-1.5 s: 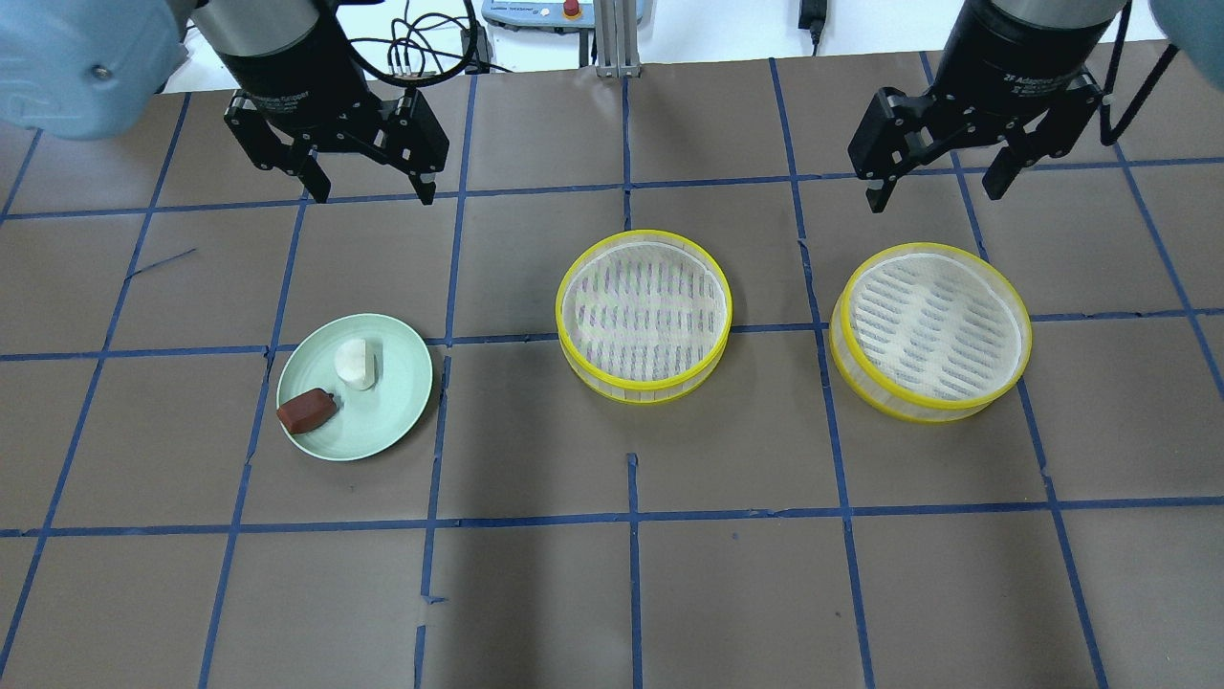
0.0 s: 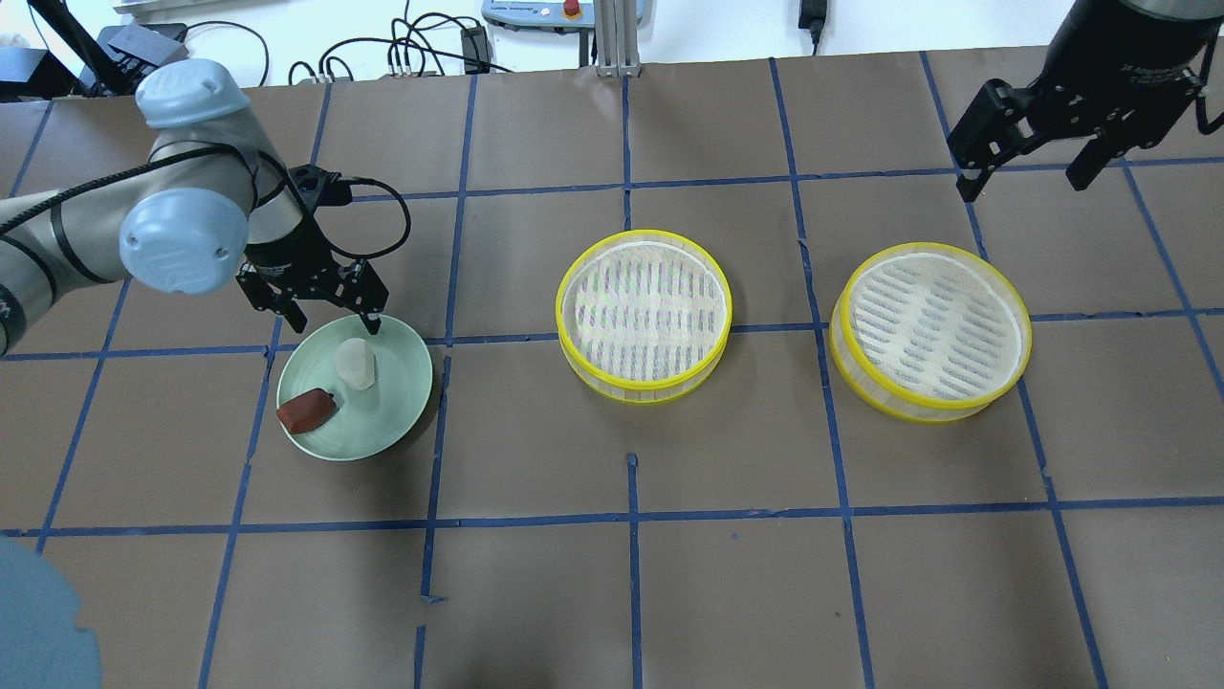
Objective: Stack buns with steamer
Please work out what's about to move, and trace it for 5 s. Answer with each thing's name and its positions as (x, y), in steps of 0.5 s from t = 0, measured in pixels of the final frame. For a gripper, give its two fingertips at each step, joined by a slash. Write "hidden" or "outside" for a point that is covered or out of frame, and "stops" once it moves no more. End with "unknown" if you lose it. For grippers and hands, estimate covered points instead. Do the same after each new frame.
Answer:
white bun: (356, 362) (356, 362) (399, 332) (447, 299) (584, 292) (591, 299) (599, 305) (604, 310) (604, 310) hidden hidden
yellow-rimmed steamer tray: (931, 331) (931, 331) (931, 331) (931, 331) (931, 331) (926, 331) (919, 269) (862, 229) (707, 232) (638, 266) (640, 281)
robot's left gripper: (306, 330)/(374, 331) (316, 369)/(376, 370) (354, 352)/(367, 351) (438, 304)/(444, 302) (584, 296)/(592, 293) (579, 293)/(627, 273) (561, 290)/(628, 264) (411, 284)/(478, 291) (282, 331)/(334, 366) (279, 371)/(325, 407) (297, 388)/(334, 416)
robot's right gripper: (966, 194)/(1067, 184) (984, 221)/(1072, 211) (1007, 267)/(1085, 261) (991, 302)/(1063, 298) (982, 320)/(1050, 316) (1005, 322)/(1020, 321) (1041, 267)/(1047, 267) (962, 205)/(969, 205) (795, 224)/(802, 225) (724, 277)/(731, 278) (731, 289)/(737, 290)

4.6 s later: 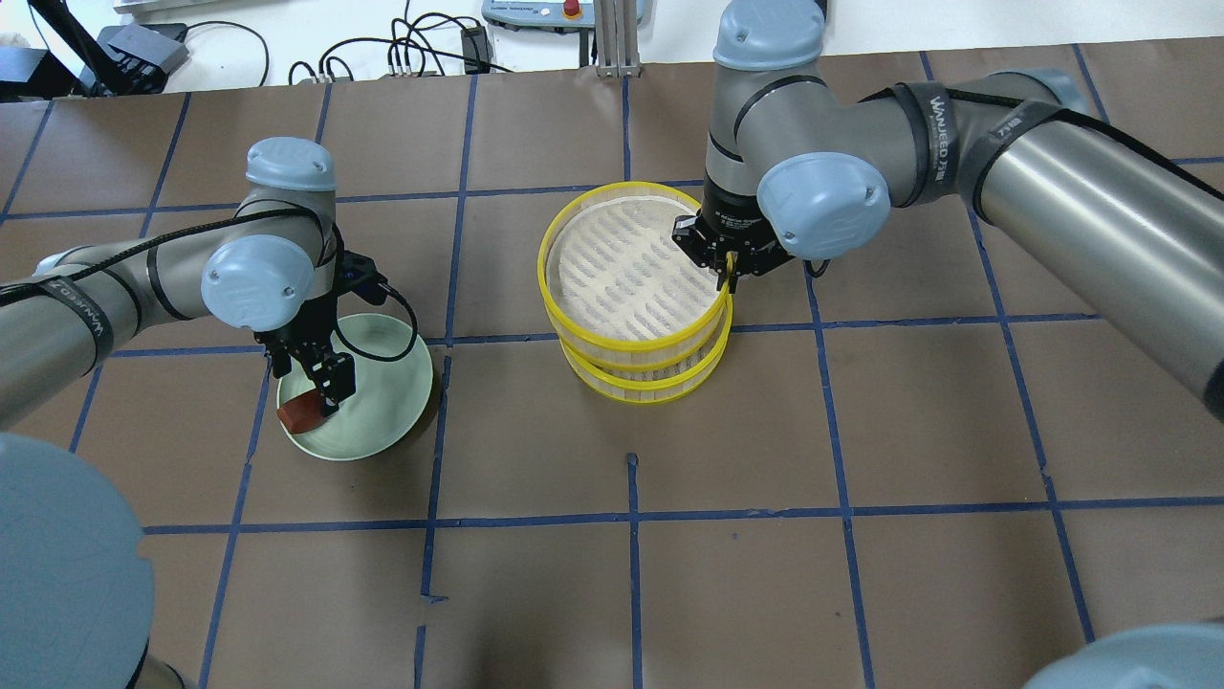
reddish-brown bun: (306, 410) (303, 408) (334, 365) (454, 303) (573, 279) (661, 267) (700, 258) stops
robot's left gripper: (283, 376)/(328, 412) (299, 389)/(332, 414) (337, 359)/(344, 362) (439, 295)/(448, 293) (572, 255)/(588, 245) (558, 231)/(617, 194) (471, 201)/(552, 171) (334, 210)/(434, 204) (299, 203)/(399, 195) stops
robot's right gripper: (724, 283)/(730, 284) (732, 289)/(739, 290) (732, 292)/(739, 293) (732, 295)/(742, 296) (743, 271)/(782, 276) (844, 218)/(928, 230) (890, 190)/(1001, 200) (892, 206)/(1006, 209) (876, 210)/(986, 212) stops

